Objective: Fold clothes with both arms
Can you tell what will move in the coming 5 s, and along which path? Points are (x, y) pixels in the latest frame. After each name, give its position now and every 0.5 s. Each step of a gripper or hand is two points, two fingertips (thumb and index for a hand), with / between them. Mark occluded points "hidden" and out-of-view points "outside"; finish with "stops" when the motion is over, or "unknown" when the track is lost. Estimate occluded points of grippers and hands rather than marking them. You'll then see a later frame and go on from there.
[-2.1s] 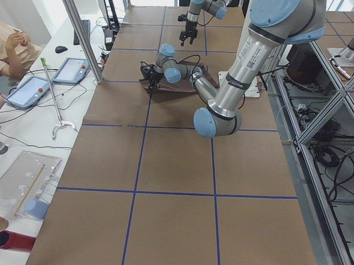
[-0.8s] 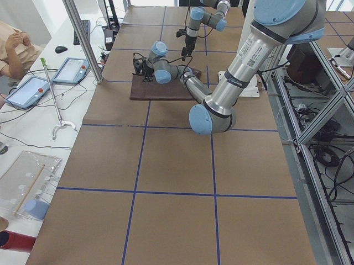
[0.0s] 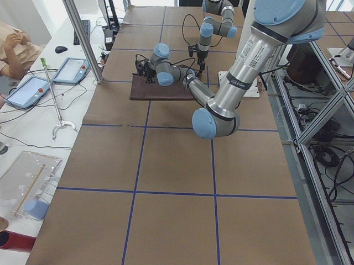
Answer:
robot's right gripper: (201, 73)/(199, 65) (199, 76)/(195, 68) (199, 76)/(196, 71) (199, 76)/(198, 73) (197, 73)/(197, 73) (200, 68)/(199, 68) (204, 70)/(203, 66) (201, 70)/(198, 62) (196, 71)/(193, 62) (197, 63)/(194, 55) (196, 67)/(195, 58)

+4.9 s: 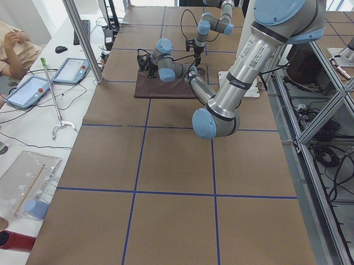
robot's left gripper: (149, 77)/(147, 71) (149, 77)/(147, 71) (149, 77)/(147, 70) (149, 77)/(147, 70) (149, 77)/(147, 71) (149, 77)/(147, 71) (153, 77)/(151, 71) (178, 88)/(175, 83) (195, 97)/(192, 92) (204, 101)/(201, 96) (207, 100)/(204, 97)
robot's right gripper: (196, 66)/(195, 58) (194, 71)/(199, 65) (195, 72)/(201, 68) (196, 72)/(201, 68) (196, 71)/(200, 69) (199, 70)/(199, 70) (200, 69)/(200, 69) stops

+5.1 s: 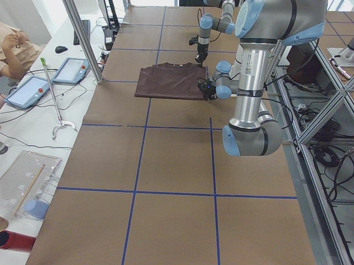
robot's left gripper: (206, 100)/(204, 97) (206, 98)/(205, 98) (206, 93)/(206, 93) (210, 82)/(210, 82) (196, 72)/(196, 72) (175, 76)/(175, 76) (150, 87)/(150, 86) (138, 95)/(137, 84) (144, 102)/(145, 89) (138, 128)/(145, 115) (135, 157)/(145, 141)
robot's right gripper: (200, 67)/(200, 67) (200, 66)/(200, 66) (200, 66)/(201, 66) (203, 60)/(203, 60) (191, 53)/(191, 53) (174, 54)/(175, 54) (153, 65)/(154, 65) (137, 60)/(144, 58) (141, 45)/(148, 43) (152, 25)/(156, 22) (162, 12)/(164, 8)

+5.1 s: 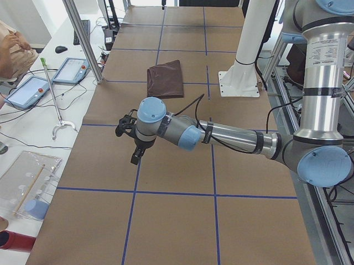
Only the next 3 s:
human hand on the left: (16, 44)/(22, 40) (13, 60)/(16, 61) (9, 77)/(10, 81) (6, 81)/(7, 85) (4, 80)/(5, 84) (8, 76)/(11, 81) (12, 73)/(16, 78)
robot's left gripper: (136, 160)/(145, 144) (140, 169)/(147, 150) (147, 178)/(152, 159) (148, 179)/(153, 161) (148, 179)/(154, 160) (148, 178)/(154, 160) (150, 181)/(155, 162)
robot's right gripper: (164, 10)/(165, 6) (170, 4)/outside (175, 4)/outside stops

